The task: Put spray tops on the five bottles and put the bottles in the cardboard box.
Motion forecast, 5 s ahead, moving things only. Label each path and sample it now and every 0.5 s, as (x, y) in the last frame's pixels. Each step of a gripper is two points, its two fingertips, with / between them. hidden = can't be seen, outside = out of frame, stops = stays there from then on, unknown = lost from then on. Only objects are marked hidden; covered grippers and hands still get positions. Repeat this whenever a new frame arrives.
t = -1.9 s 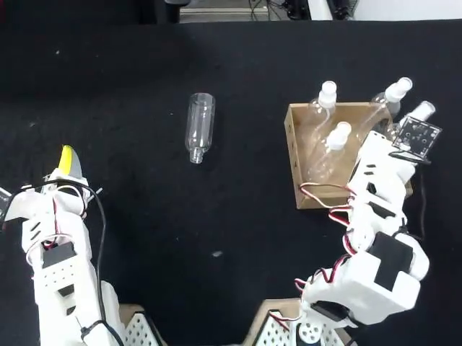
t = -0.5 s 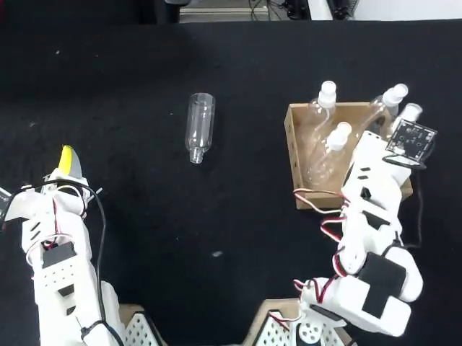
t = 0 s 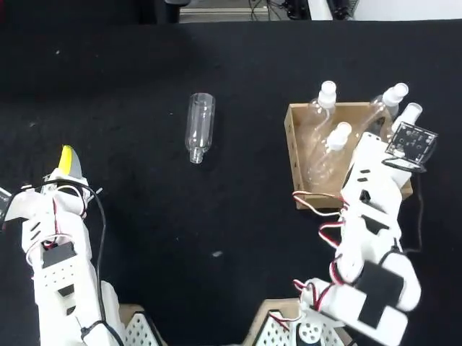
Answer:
right gripper: (383, 118)/(405, 136) (401, 98)/(420, 115) (430, 60)/(449, 80) (453, 123)/(461, 144) (361, 171)/(383, 177) (333, 180)/(355, 181) (322, 179)/(340, 179) (314, 176)/(328, 176) (315, 175)/(325, 176) (319, 178)/(328, 178) (322, 176)/(331, 176)

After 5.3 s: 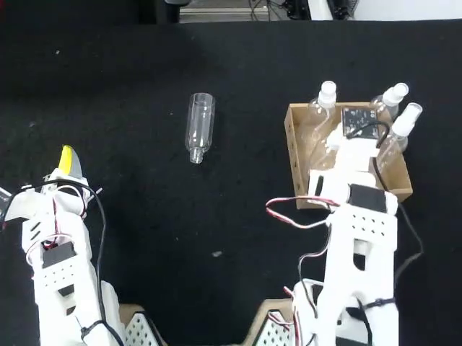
clear spray bottle: (327, 154) (327, 154) (327, 154) (327, 152) (327, 149) (328, 146) (328, 142) (328, 141) (328, 139) (331, 135) (334, 135)
right gripper: (324, 171)/(332, 171) (325, 162)/(332, 162) (324, 166)/(331, 166) (322, 166)/(329, 166) (321, 163)/(328, 163) (320, 161)/(327, 161) (323, 158)/(330, 158) (326, 155)/(333, 156) (323, 152)/(331, 153) (324, 146)/(331, 147) (326, 148)/(333, 149)

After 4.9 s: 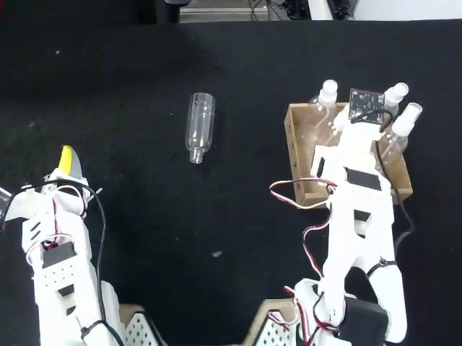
clear spray bottle: (334, 135) (334, 135) (334, 135) (335, 134) (337, 134) (339, 133) (339, 132) (340, 131) (342, 129) stops
right gripper: (328, 147)/(335, 148) (318, 151)/(325, 152) (317, 150)/(324, 151) (320, 149)/(327, 150) (325, 149)/(333, 150) (331, 148)/(338, 149) (329, 150)/(336, 151) (327, 149)/(334, 150) (329, 145)/(336, 147) stops

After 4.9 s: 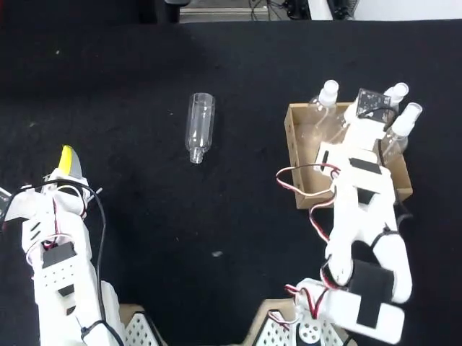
clear uncapped bottle: (200, 126) (200, 126) (200, 126) (200, 126) (200, 126) (200, 126) (204, 125) (209, 124) stops
left gripper: (70, 147)/(65, 146) (70, 147)/(65, 146) (70, 147)/(65, 146) (81, 145)/(76, 142) (112, 134)/(109, 129) (161, 124)/(161, 119) (186, 123)/(186, 118) (192, 123)/(193, 118) (185, 124)/(186, 120) (191, 129)/(192, 125) (188, 149)/(190, 144)
right gripper: (330, 143)/(337, 145) (328, 139)/(336, 141) (269, 151)/(279, 149) (233, 161)/(242, 158) (225, 170)/(235, 166) (225, 172)/(235, 169) (237, 167)/(248, 164) (245, 154)/(261, 154) (239, 134)/(263, 138) (222, 126)/(249, 128) (204, 123)/(232, 121)

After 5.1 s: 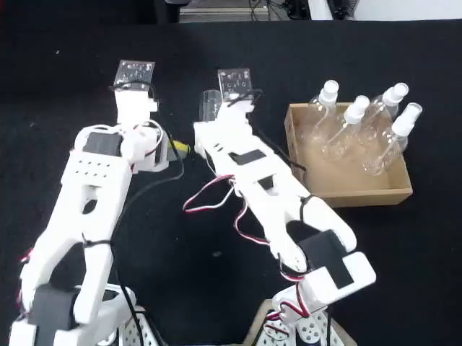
clear uncapped bottle: (212, 123) (213, 123) (206, 122) (225, 142) (228, 176) (226, 213) (236, 216) stops
left gripper: (188, 153)/(189, 148) (186, 162)/(187, 157) (184, 167)/(186, 162) (183, 165)/(185, 160) (185, 173)/(186, 168) (187, 184)/(188, 178) (221, 223)/(225, 218) (228, 235)/(232, 231) (232, 239)/(237, 236) (231, 238)/(235, 235) (229, 235)/(233, 232)
right gripper: (200, 122)/(229, 120) (198, 125)/(226, 122) (196, 130)/(219, 125) (214, 144)/(237, 140) (216, 179)/(237, 170) (215, 218)/(234, 203) (288, 234)/(313, 212) (316, 234)/(336, 210) (328, 234)/(346, 209) (328, 234)/(346, 209) (333, 238)/(352, 213)

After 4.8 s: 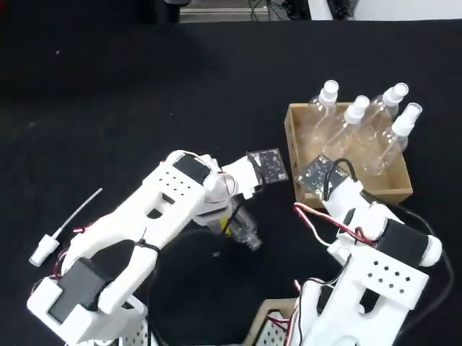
clear uncapped bottle: (233, 215) (234, 215) (233, 215) (231, 216) (234, 215) (226, 219) (217, 224) (217, 224) (217, 224) (215, 225) (209, 227)
left gripper: (226, 236)/(230, 234) (233, 232)/(238, 229) (230, 237)/(235, 235) (229, 234)/(234, 232) (229, 233)/(234, 231) (220, 234)/(224, 229) (198, 222)/(202, 216) (142, 200)/(145, 194) (103, 204)/(103, 197) stops
right gripper: (328, 234)/(346, 209) (341, 243)/(362, 218) (341, 243)/(362, 218) (341, 243)/(362, 218) (341, 243)/(362, 218) (339, 240)/(359, 215) (322, 230)/(346, 208) (257, 213)/(284, 200) (205, 209)/(232, 202) (200, 216)/(229, 205) (186, 217)/(213, 203)

